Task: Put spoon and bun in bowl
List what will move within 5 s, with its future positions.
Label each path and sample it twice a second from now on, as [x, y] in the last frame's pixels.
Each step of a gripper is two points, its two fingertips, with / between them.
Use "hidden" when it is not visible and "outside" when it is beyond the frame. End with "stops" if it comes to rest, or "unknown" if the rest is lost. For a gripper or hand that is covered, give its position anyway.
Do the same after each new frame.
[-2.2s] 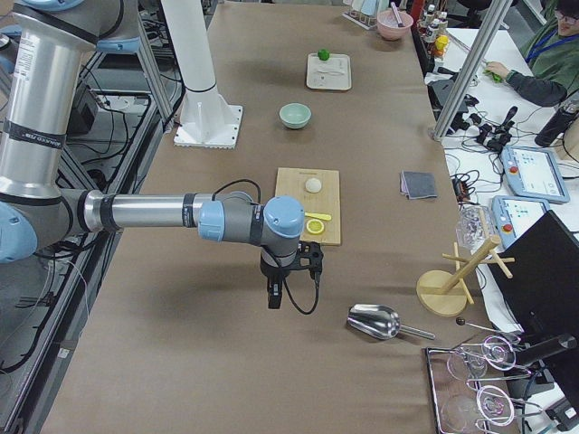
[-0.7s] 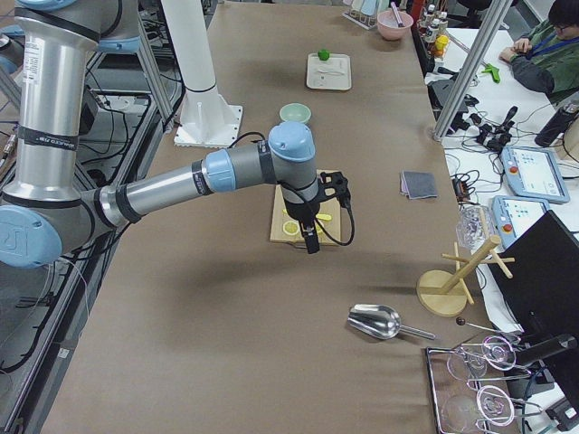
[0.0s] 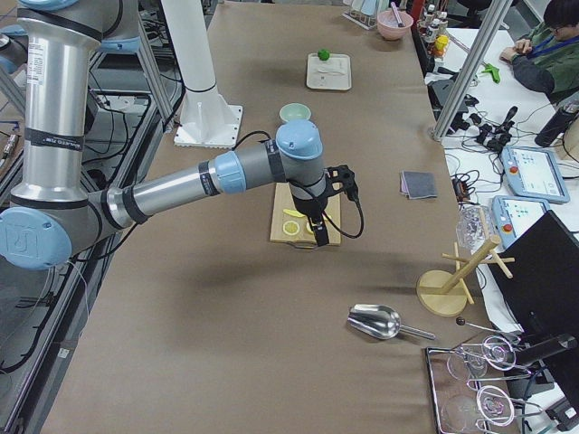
white spoon: [330, 71] [330, 71] [330, 71] [330, 71] [330, 71] [330, 71] [330, 71] [328, 80] [326, 93] hidden hidden
robot's left gripper: outside [336, 9]/[331, 16] [340, 37]/[337, 43] [339, 55]/[337, 64] [336, 64]/[334, 72] [335, 67]/[333, 73] [336, 70]/[335, 71] [335, 78]/[336, 79] [320, 99]/[321, 99] [309, 105]/[310, 105] [303, 106]/[303, 107]
robot's right gripper: [312, 216]/[322, 243] [317, 191]/[324, 215] [318, 178]/[322, 199] [318, 175]/[321, 195] stops

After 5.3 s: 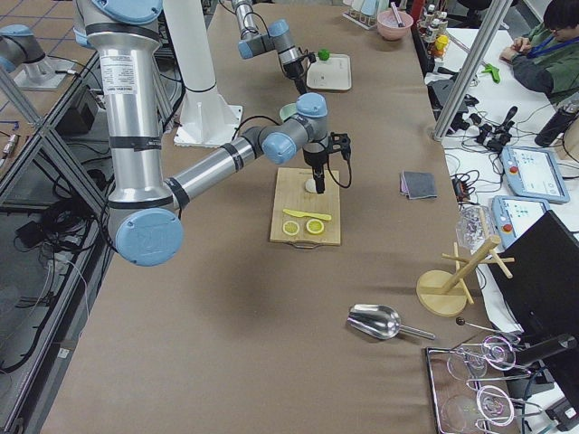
white bun: [313, 185] [313, 185] [313, 185] [313, 183] [314, 180] [314, 176] [307, 146] [300, 128] [295, 118] stops
robot's left gripper: [306, 101]/[307, 103] [327, 63]/[326, 68] [334, 21]/[329, 27] [332, 13]/[327, 19] stops
robot's right gripper: [318, 172]/[320, 192] [319, 167]/[320, 186] [313, 166]/[316, 183] [313, 172]/[315, 186] [313, 182]/[315, 190] [315, 177]/[315, 181] [311, 146]/[310, 149] [298, 108]/[298, 111] [298, 96]/[296, 105] [300, 87]/[296, 104] [313, 90]/[310, 106]

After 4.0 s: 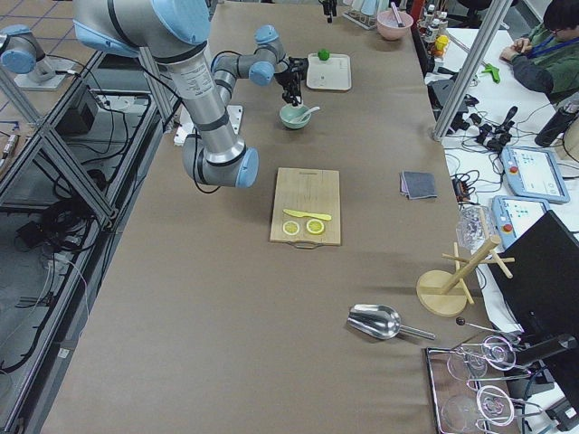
robot's left gripper: [333, 14]/[328, 21] [333, 15]/[328, 21] [332, 15]/[328, 21] [331, 6]/[326, 14] outside outside outside stops
robot's right gripper: [298, 97]/[296, 105] [300, 88]/[296, 104] [311, 88]/[308, 105] [333, 122]/[335, 138] [342, 169]/[348, 188] [321, 224]/[325, 250] [305, 256]/[308, 286] [294, 272]/[294, 303] [285, 282]/[284, 313] stops

